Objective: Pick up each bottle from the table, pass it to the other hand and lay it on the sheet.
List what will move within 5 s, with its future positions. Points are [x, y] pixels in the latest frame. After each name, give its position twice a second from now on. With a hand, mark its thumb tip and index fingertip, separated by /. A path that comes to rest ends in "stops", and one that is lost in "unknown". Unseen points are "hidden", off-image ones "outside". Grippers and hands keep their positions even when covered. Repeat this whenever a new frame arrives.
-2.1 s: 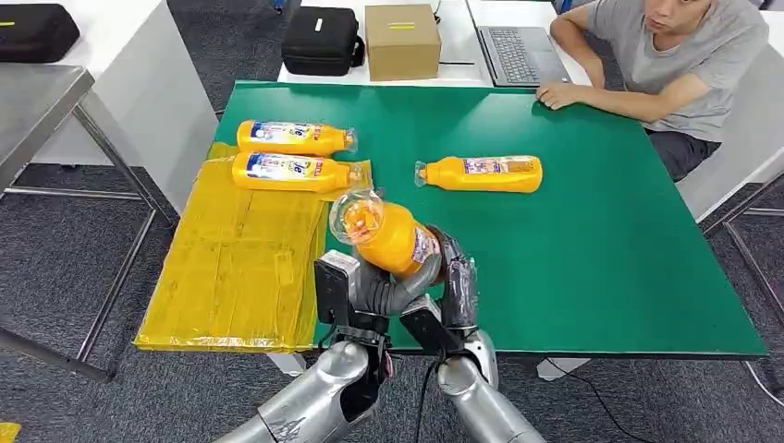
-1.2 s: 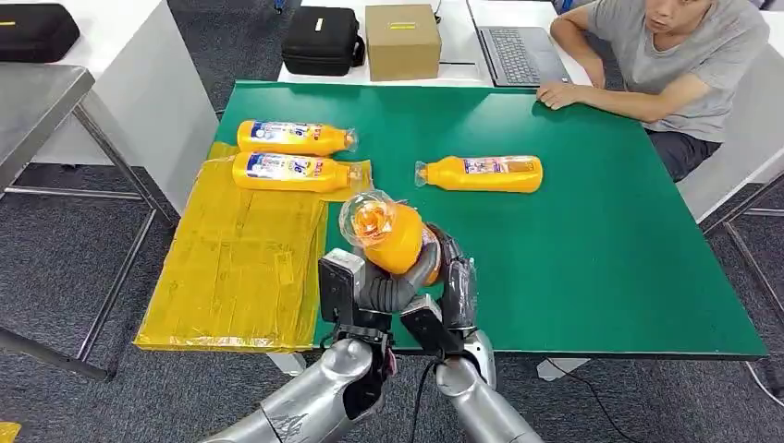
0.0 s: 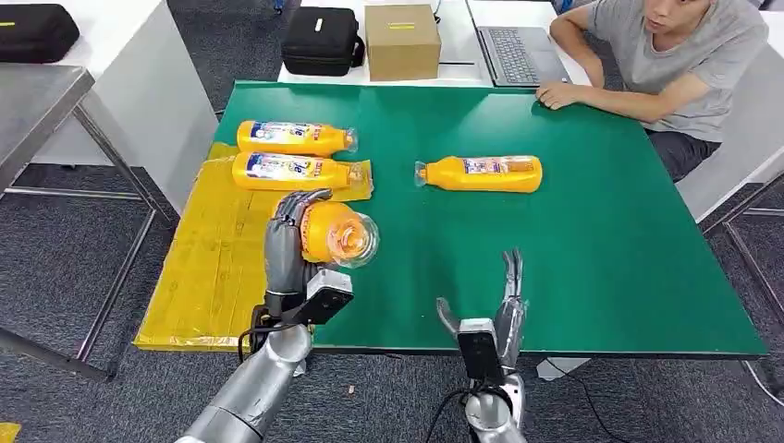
orange detergent bottle: [331, 233] [318, 246] [305, 260] [294, 271] [298, 271] [306, 270] [314, 270] stops
left robot hand: [336, 259]/[330, 193] [329, 271]/[326, 214] [323, 282]/[322, 234] [319, 291]/[319, 251] [323, 292]/[322, 249] [333, 293]/[327, 240] [345, 296]/[335, 234] [370, 303]/[361, 240] [405, 302]/[394, 239] [430, 334]/[434, 259] [424, 324]/[419, 237]
right robot hand: [440, 299]/[507, 251] [447, 294]/[517, 250] [455, 290]/[527, 248] [460, 285]/[534, 246] [455, 281]/[530, 241] [454, 281]/[527, 238] [453, 281]/[525, 237] [458, 287]/[532, 243] [466, 289]/[540, 247] [470, 289]/[546, 248] [474, 283]/[552, 241]
human hand on the left: [601, 83]/[595, 89] [601, 83]/[595, 89] [601, 83]/[595, 89] [601, 83]/[595, 89] [601, 83]/[595, 89] [601, 83]/[595, 89] [601, 83]/[595, 89] [601, 83]/[595, 89] [601, 83]/[595, 89] [603, 83]/[597, 91] [548, 135]/[523, 133]
human hand on the right: [548, 86]/[537, 97] [548, 86]/[537, 97] [548, 86]/[537, 97] [548, 86]/[537, 97] [548, 86]/[536, 97] [548, 86]/[536, 97] [548, 86]/[536, 97] [548, 86]/[537, 97] [548, 86]/[537, 97] [565, 86]/[555, 97] [588, 137]/[579, 147]

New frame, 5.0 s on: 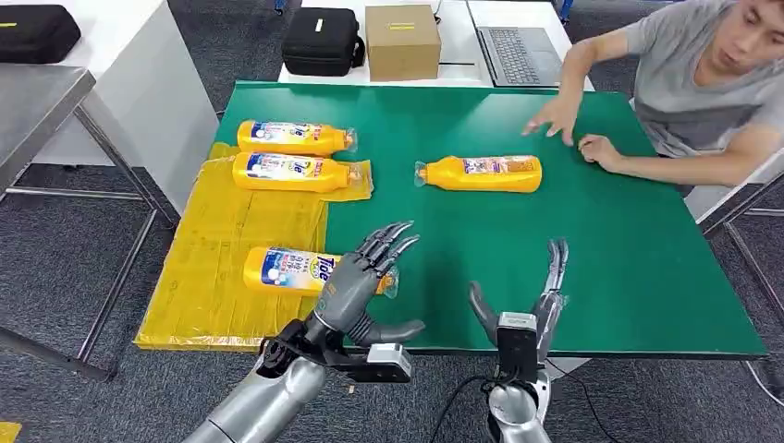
orange detergent bottle: [318, 273] [318, 273] [304, 242] [289, 209] [293, 204] stops
orange detergent bottle: [481, 174] [528, 302] [529, 306] stops
left robot hand: [424, 324]/[419, 237] [403, 284]/[372, 201] [398, 283]/[354, 203] [394, 281]/[337, 203] [355, 272]/[288, 199] [364, 273]/[296, 199] [376, 275]/[315, 199] [396, 274]/[342, 198] [402, 276]/[351, 200] [409, 278]/[360, 202] [414, 280]/[366, 203]
right robot hand: [474, 283]/[552, 241] [472, 273]/[561, 231] [469, 279]/[558, 232] [474, 284]/[567, 234] [492, 313]/[568, 259] [552, 339]/[593, 277] [571, 337]/[587, 264] [566, 321]/[578, 248] [567, 324]/[575, 257] [568, 327]/[572, 265] [570, 330]/[567, 280]
human hand on the left: [548, 135]/[523, 133] [584, 294]/[568, 300] [458, 254]/[442, 262] [350, 213]/[338, 224] [535, 202]/[519, 202] [614, 75]/[600, 81] [572, 44]/[557, 48] [575, 48]/[562, 54] [592, 63]/[580, 69] [609, 78]/[598, 83] [603, 83]/[597, 89]
human hand on the right: [588, 137]/[579, 147] [620, 230]/[611, 237] [619, 230]/[610, 238] [619, 230]/[609, 239] [615, 229]/[605, 239] [649, 131]/[641, 143] [620, 99]/[609, 113] [575, 93]/[565, 104] [566, 91]/[556, 102] [558, 89]/[547, 100] [555, 88]/[544, 99]

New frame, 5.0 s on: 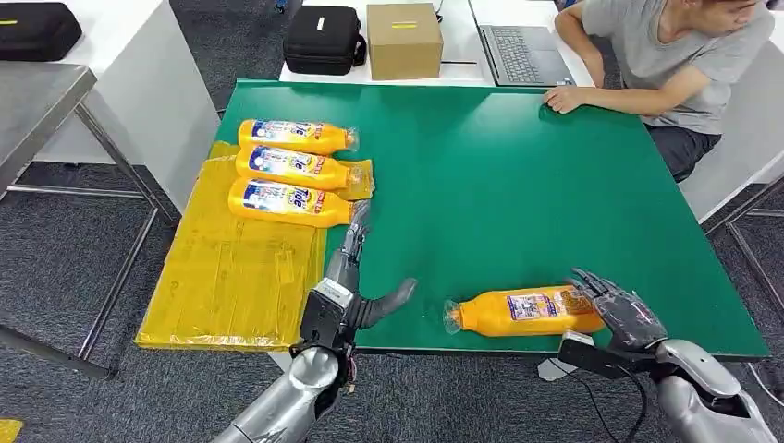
orange detergent bottle: [529, 311] [532, 309] [533, 308] [533, 308] [533, 308] [525, 296] [527, 264] [556, 225] [473, 239] [450, 241] [458, 234]
left robot hand: [414, 280]/[366, 203] [416, 279]/[369, 201] [418, 279]/[372, 201] [421, 280]/[375, 201] [424, 281]/[378, 201] [426, 283]/[380, 202] [424, 280]/[377, 203] [418, 273]/[369, 204] [414, 269]/[361, 203] [420, 262]/[368, 195] [436, 269]/[389, 198]
right robot hand: [570, 330]/[567, 280] [570, 327]/[570, 276] [570, 327]/[570, 276] [569, 328]/[569, 280] [569, 330]/[569, 284] [564, 324]/[564, 276] [558, 303]/[572, 253] [560, 274]/[601, 228] [477, 286]/[516, 237] [452, 294]/[495, 245] [458, 284]/[504, 241]

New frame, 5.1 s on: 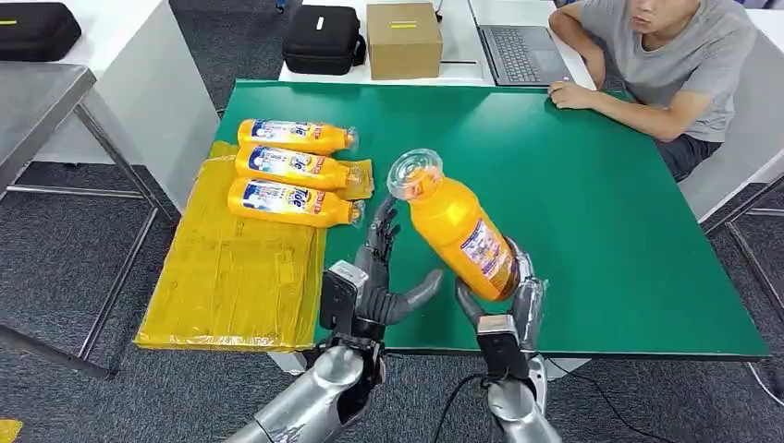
orange detergent bottle: [459, 233] [482, 219] [456, 224] [419, 229] [409, 224] [397, 225] [381, 225] [387, 223] [396, 225] [360, 229] [285, 207]
left robot hand: [440, 270]/[393, 198] [447, 283]/[402, 207] [456, 294]/[412, 220] [459, 291]/[410, 228] [452, 280]/[399, 225] [441, 272]/[386, 222] [429, 255]/[372, 214] [423, 251]/[375, 214] [418, 256]/[375, 208] [337, 251]/[344, 191] [281, 239]/[272, 181]
right robot hand: [459, 281]/[506, 240] [477, 269]/[527, 230] [456, 274]/[503, 232] [423, 278]/[464, 231] [409, 274]/[447, 226] [406, 277]/[437, 227] [401, 277]/[425, 223] [394, 289]/[429, 219] [381, 318]/[428, 242] [397, 316]/[450, 248] [408, 319]/[457, 257]

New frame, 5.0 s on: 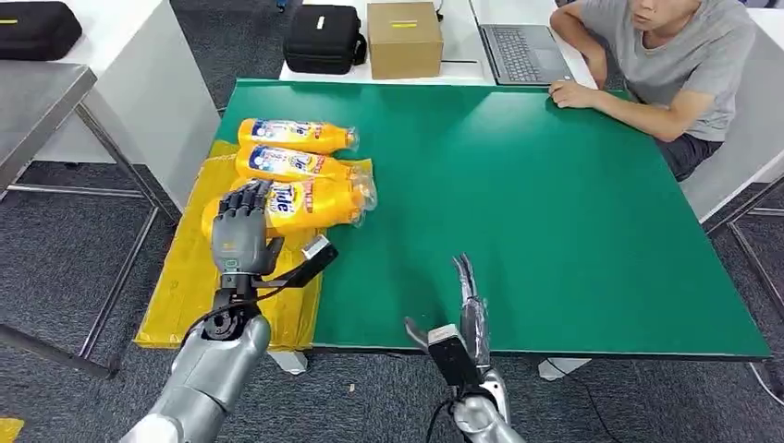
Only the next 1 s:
orange detergent bottle: [285, 207] [298, 234] [305, 250]
left robot hand: [281, 239]/[272, 181] [293, 258]/[292, 209] [300, 269]/[304, 225]

